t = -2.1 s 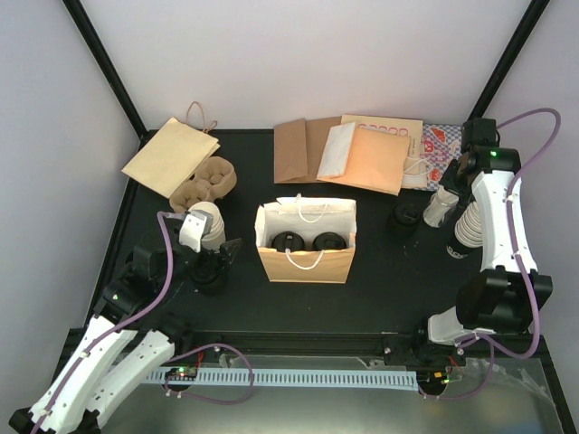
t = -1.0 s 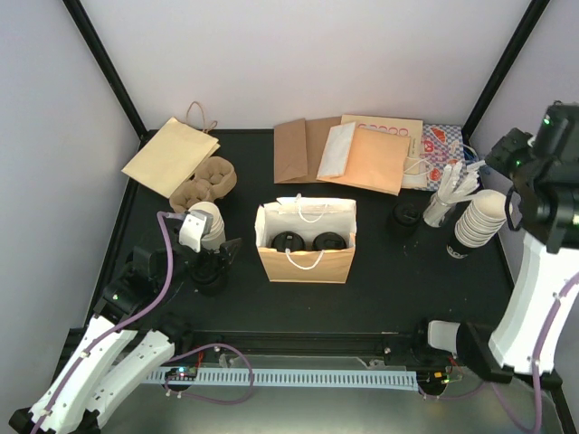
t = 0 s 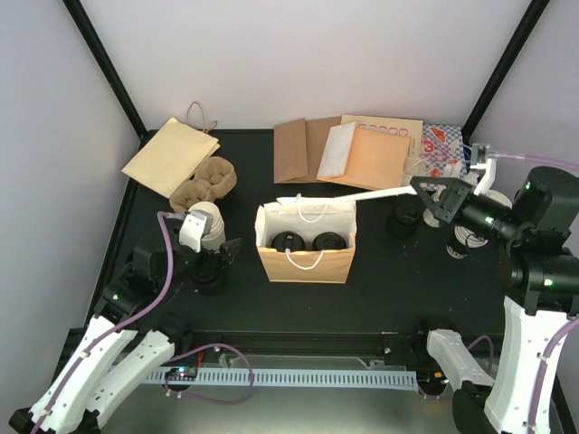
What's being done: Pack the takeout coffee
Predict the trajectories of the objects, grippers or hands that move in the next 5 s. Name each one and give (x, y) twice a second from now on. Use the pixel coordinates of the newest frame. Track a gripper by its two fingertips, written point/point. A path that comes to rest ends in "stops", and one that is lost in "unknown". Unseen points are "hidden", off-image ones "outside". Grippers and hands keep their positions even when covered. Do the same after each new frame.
white wrapped straw: (376, 193) (370, 204) (338, 228) (328, 231) stops
white wrapped straw: (450, 200) (450, 200) (450, 200) (450, 200) (450, 200) (450, 200) (450, 200) (451, 199) (458, 186) (441, 159) (377, 188)
robot's right gripper: (413, 180)/(413, 180) (401, 192)/(401, 192) (377, 180)/(394, 186) (429, 162)/(462, 174) (476, 174)/(491, 182) (484, 181)/(502, 191) (488, 184)/(488, 185) (480, 184)/(485, 187) (500, 169)/(500, 169) (479, 152)/(479, 152) (411, 177)/(411, 177)

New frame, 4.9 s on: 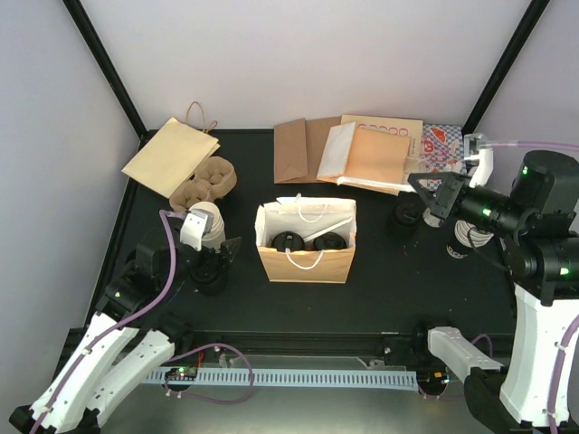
white wrapped straw: (378, 184) (367, 211) (360, 218) (355, 215) (334, 218) (327, 226) (326, 227) (325, 227) (325, 227) (329, 226) (332, 226)
robot's left gripper: (209, 227)/(240, 240) (207, 226)/(239, 239) (207, 226)/(239, 239) (208, 227)/(240, 239) (209, 227)/(241, 239) (209, 227)/(241, 239) (213, 228)/(243, 241) (210, 230)/(242, 236) (223, 246)/(252, 247) (242, 257)/(270, 259) (243, 254)/(272, 257)
robot's right gripper: (411, 177)/(411, 177) (396, 206)/(396, 206) (391, 214)/(391, 214) (388, 205)/(388, 205) (361, 205)/(361, 205) (347, 184)/(371, 181) (373, 193)/(410, 190) (380, 228)/(414, 219) (375, 230)/(402, 227) (367, 239)/(393, 240) (378, 229)/(408, 228)

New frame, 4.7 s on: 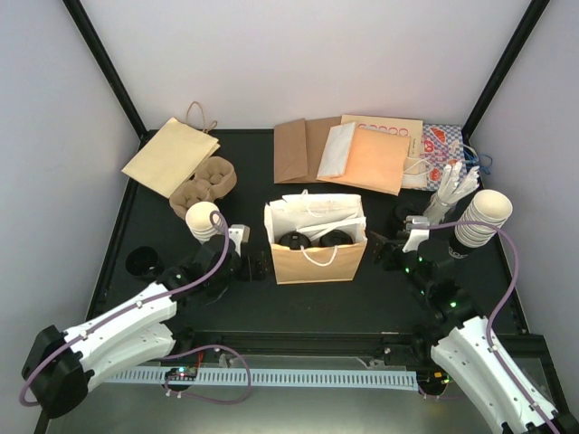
short stack of white paper cups: (207, 227) (207, 227) (207, 227) (207, 227) (207, 227) (207, 227) (210, 224) (216, 221) (223, 218) stops
robot's left gripper: (247, 256)/(274, 258) (230, 246)/(259, 248) (186, 241)/(219, 233) (162, 231)/(173, 223) (172, 233)/(172, 233) (184, 234)/(184, 234) (196, 233)/(196, 233) (202, 230)/(202, 230) (214, 234)/(214, 234) (205, 235)/(208, 231) (177, 234)/(194, 221)
robot's right gripper: (369, 234)/(397, 233) (381, 225)/(412, 225) (382, 224)/(412, 224) (380, 224)/(410, 223) (380, 224)/(410, 223) (381, 223)/(410, 222) (381, 223)/(411, 222) (381, 223)/(411, 222) (381, 223)/(411, 222) (381, 223)/(411, 222) (383, 219)/(416, 219)

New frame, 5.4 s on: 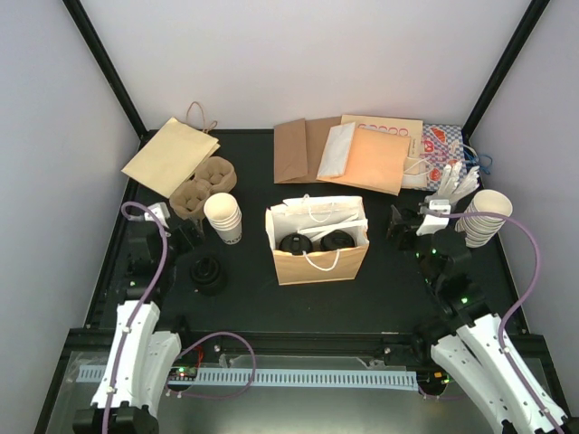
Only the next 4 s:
robot's left gripper: (170, 230)/(199, 218) (176, 226)/(206, 220) (175, 215)/(197, 212) (175, 212)/(197, 211) (175, 206)/(188, 205) (178, 199)/(191, 199) (184, 199)/(200, 199) (178, 198)/(210, 200) (180, 196)/(212, 200)
robot's right gripper: (391, 207)/(426, 206) (387, 208)/(423, 204) (393, 205)/(425, 203) (403, 204)/(431, 205) (407, 206)/(427, 207) (402, 200)/(422, 199) (398, 197)/(428, 197) stops

